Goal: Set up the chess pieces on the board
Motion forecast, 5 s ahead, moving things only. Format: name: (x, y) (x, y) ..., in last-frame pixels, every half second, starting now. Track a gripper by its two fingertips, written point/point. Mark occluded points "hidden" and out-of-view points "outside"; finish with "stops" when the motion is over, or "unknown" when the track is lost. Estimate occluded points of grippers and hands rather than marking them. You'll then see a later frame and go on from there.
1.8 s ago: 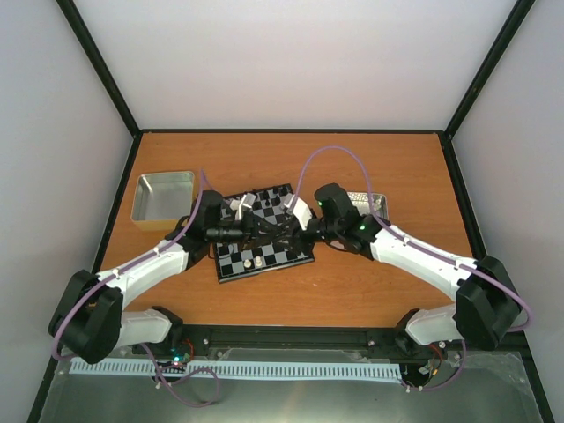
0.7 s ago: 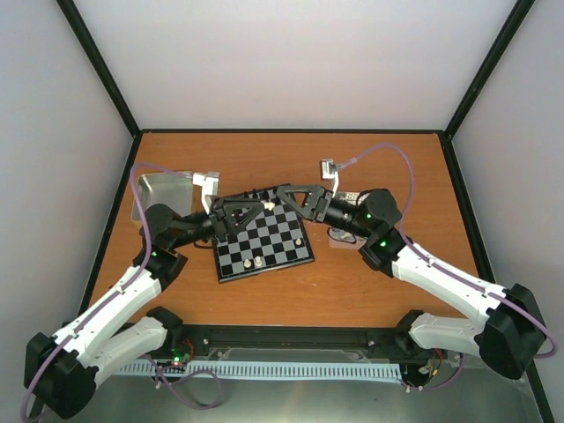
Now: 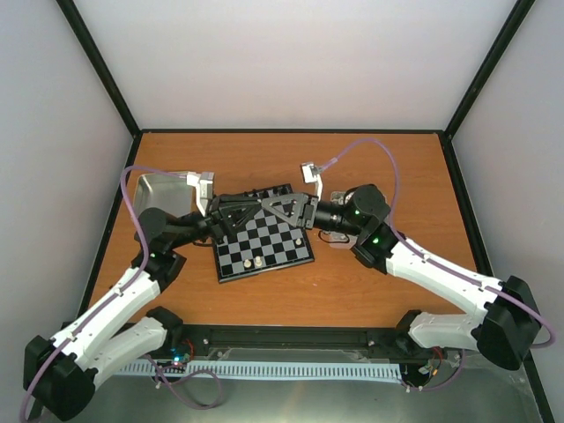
white chess knight: (261, 202) (262, 204) (261, 207) (252, 215) hidden hidden hidden hidden (235, 267) stops
robot's left gripper: (260, 201)/(260, 204) (258, 202)/(258, 205) (255, 198)/(257, 206) (215, 174)/(227, 177) (155, 164)/(174, 158) (130, 175)/(150, 165) (132, 177)/(152, 166) (133, 177)/(153, 167) (136, 177)/(157, 166) (179, 184)/(206, 178) (196, 194)/(222, 189)
robot's right gripper: (263, 202)/(263, 202) (267, 200)/(267, 200) (266, 202)/(266, 202) (253, 213)/(254, 213) (240, 256)/(240, 255) (230, 261)/(230, 260) (233, 265)/(234, 265) (227, 264)/(235, 256) (279, 216)/(293, 213) (342, 211)/(354, 213) (335, 201)/(345, 205)

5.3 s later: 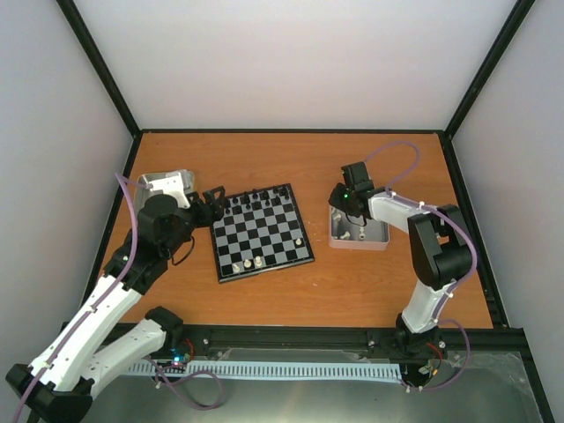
white chess bishop: hidden hidden hidden (320, 209) (285, 214) (272, 212) (268, 212) (269, 209) (278, 223) hidden hidden
robot's left gripper: (198, 194)/(223, 189) (198, 194)/(223, 189) (204, 195)/(230, 191) (246, 210)/(269, 212) (263, 226)/(274, 224) (267, 218)/(272, 217) (269, 219)/(270, 219) (268, 216)/(269, 215) (273, 238)/(274, 238) (278, 246)/(278, 246) (274, 253)/(275, 253)
robot's right gripper: (333, 198)/(341, 202) (333, 203)/(340, 207) (335, 202)/(339, 205) (327, 202)/(330, 205) (286, 203)/(287, 206) (271, 205)/(272, 209) (268, 205)/(268, 208) (271, 204)/(275, 216) (336, 201)/(349, 214) (355, 220)/(371, 233) (356, 225)/(372, 237)

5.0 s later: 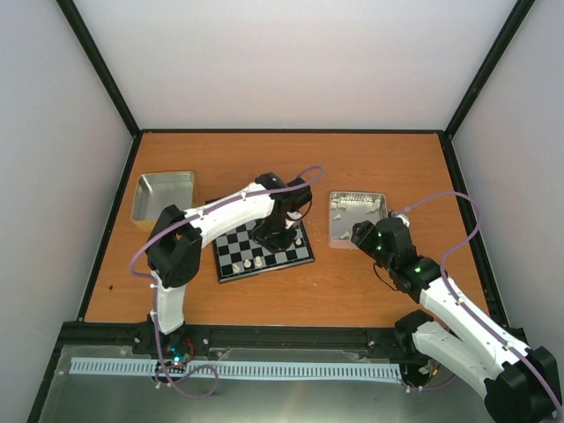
white chess pawn: (335, 206) (335, 206) (335, 206) (335, 206) (335, 206) (335, 206) (335, 206) (335, 206) (337, 210) (342, 220) (342, 220)
robot's left gripper: (274, 253)/(275, 253) (273, 261)/(273, 261) (273, 264)/(274, 265) (273, 261)/(277, 264) (277, 240)/(290, 247) (241, 204)/(262, 206) (219, 201)/(246, 203) (226, 202)/(253, 205) (231, 204)/(257, 207) stops
robot's right gripper: (356, 225)/(372, 237) (356, 226)/(372, 238) (356, 225)/(372, 237) (355, 225)/(371, 238) (354, 226)/(370, 237) (334, 218)/(349, 221) (347, 207)/(362, 210) (342, 200)/(352, 202) (344, 207)/(353, 208) stops

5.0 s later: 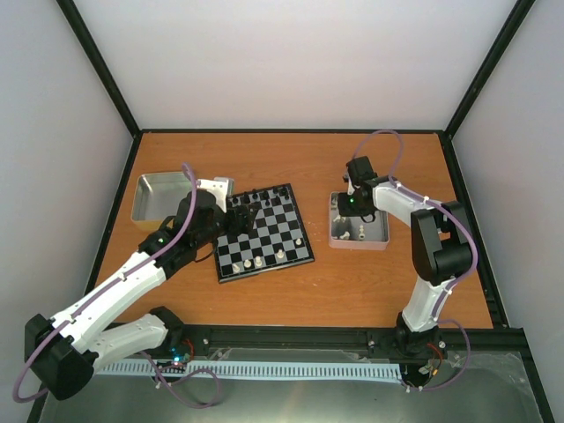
white chess knight: (337, 219) (337, 219) (336, 218) hidden hidden hidden hidden hidden (278, 220) (278, 224) (285, 239)
robot's left gripper: (231, 204)/(257, 207) (232, 205)/(257, 208) (232, 205)/(258, 208) (236, 208)/(261, 211) (264, 203)/(287, 205) (274, 212)/(287, 209) (277, 214)/(283, 212) (279, 213)/(282, 210) (279, 210)/(280, 210) (274, 213)/(275, 213) (288, 230)/(289, 230)
robot's right gripper: (342, 210)/(351, 210) (341, 218)/(351, 218) (343, 214)/(347, 213) (343, 212)/(347, 212) (306, 207)/(308, 206) (282, 222)/(283, 219) (280, 220)/(280, 217) (279, 218)/(280, 215) (279, 217)/(280, 213) (279, 215)/(283, 207) (309, 208)/(316, 205)

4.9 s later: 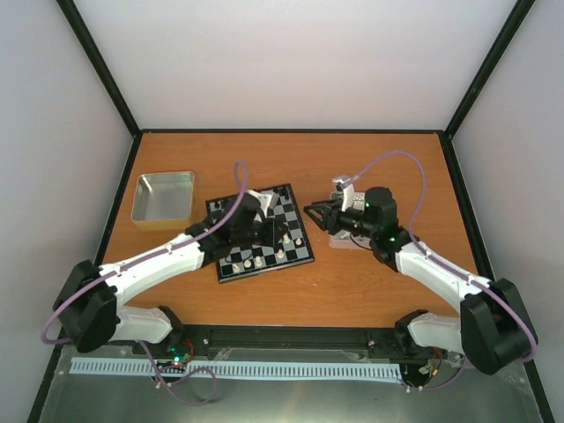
white chess knight: (285, 239) hidden hidden hidden hidden hidden (293, 254) stops
robot's left gripper: (286, 228)/(286, 228) (299, 241)/(299, 241) (299, 243)/(299, 243) (297, 250)/(297, 250) (297, 247)/(297, 247) (294, 245)/(299, 248) (289, 220)/(303, 225) (242, 198)/(263, 200) (238, 204)/(259, 205) stops
robot's right gripper: (304, 209)/(310, 205) (331, 208)/(339, 208) (332, 209)/(340, 209) (332, 209)/(340, 210) (331, 210)/(339, 210) (330, 210)/(338, 211) (337, 205)/(347, 208) (339, 209)/(352, 211) (334, 217)/(344, 220) (333, 215)/(340, 217) (335, 214)/(342, 216)

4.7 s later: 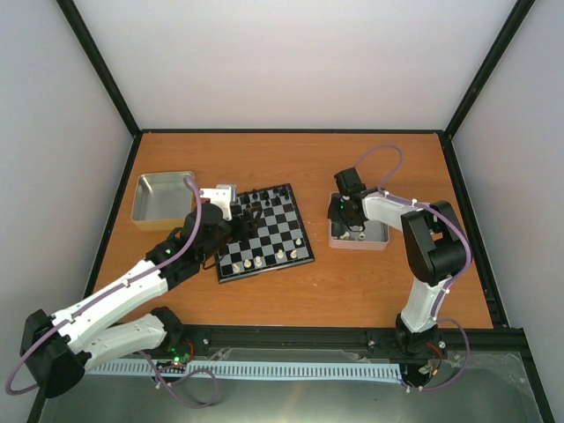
white chess pawn: hidden hidden hidden (302, 222) (296, 220) (292, 218) hidden hidden (288, 229) hidden hidden
robot's left gripper: (239, 207)/(260, 208) (240, 207)/(261, 209) (257, 216)/(278, 220) (278, 221)/(295, 223) (282, 225)/(295, 225) (286, 217)/(292, 217) (287, 217)/(291, 217) (287, 218)/(288, 218) (285, 229)/(286, 230) (289, 231)/(290, 232) (286, 242)/(287, 242)
robot's right gripper: (334, 216)/(340, 218) (337, 214)/(341, 215) (338, 204)/(342, 206) (304, 216)/(307, 219) (295, 213)/(297, 216) (292, 211)/(294, 214) (288, 210)/(290, 214) (286, 211)/(289, 216) (302, 198)/(312, 208) (338, 209)/(349, 219) (340, 220)/(352, 229)

